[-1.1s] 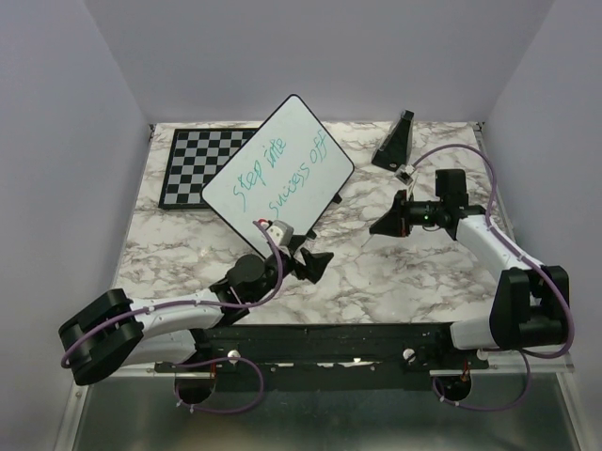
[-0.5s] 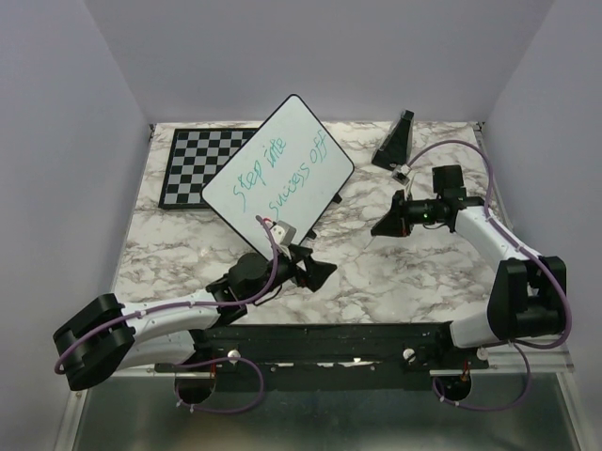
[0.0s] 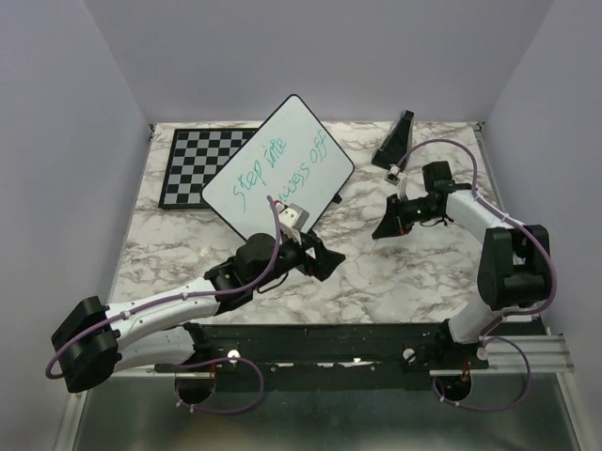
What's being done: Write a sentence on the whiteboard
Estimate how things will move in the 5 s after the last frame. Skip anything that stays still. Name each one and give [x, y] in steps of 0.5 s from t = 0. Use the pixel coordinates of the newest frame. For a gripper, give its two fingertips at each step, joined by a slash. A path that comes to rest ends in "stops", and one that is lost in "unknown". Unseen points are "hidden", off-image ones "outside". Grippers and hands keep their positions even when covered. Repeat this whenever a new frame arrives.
thin white marker pen: [379, 235] [382, 241] [382, 246] [358, 256] [326, 270] [319, 273] stops
robot's left gripper: [322, 241]/[344, 255] [324, 238]/[346, 253] [326, 239]/[348, 254] [319, 245]/[340, 261] [315, 266]/[334, 274] [313, 278]/[330, 281] [308, 278]/[327, 281] [310, 270]/[330, 275] [313, 269]/[333, 275] [316, 269]/[336, 274] [317, 273]/[336, 278]
robot's right gripper: [373, 235]/[374, 235] [380, 243]/[381, 243] [384, 247]/[387, 247] [385, 247]/[392, 247] [387, 240]/[393, 238] [386, 237]/[391, 235] [412, 230]/[420, 223] [509, 225]/[516, 212] [531, 249]/[535, 231] [527, 253]/[530, 236] [529, 254]/[532, 236]

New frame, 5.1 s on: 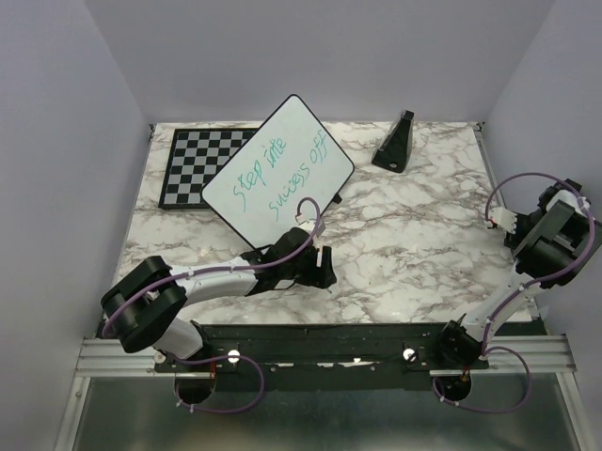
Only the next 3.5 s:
robot's left gripper: [317, 275]/[336, 280] [320, 271]/[340, 276] [319, 274]/[339, 279] [321, 260]/[341, 266] [291, 223]/[315, 228] [219, 203]/[252, 204] [205, 216]/[239, 219] [206, 224]/[240, 226]
robot's right gripper: [526, 256]/[528, 239] [523, 260]/[524, 243] [521, 254]/[522, 243] [494, 248]/[500, 224] [452, 225]/[467, 203] [453, 203]/[485, 193] [476, 188]/[512, 192] [475, 191]/[511, 195]

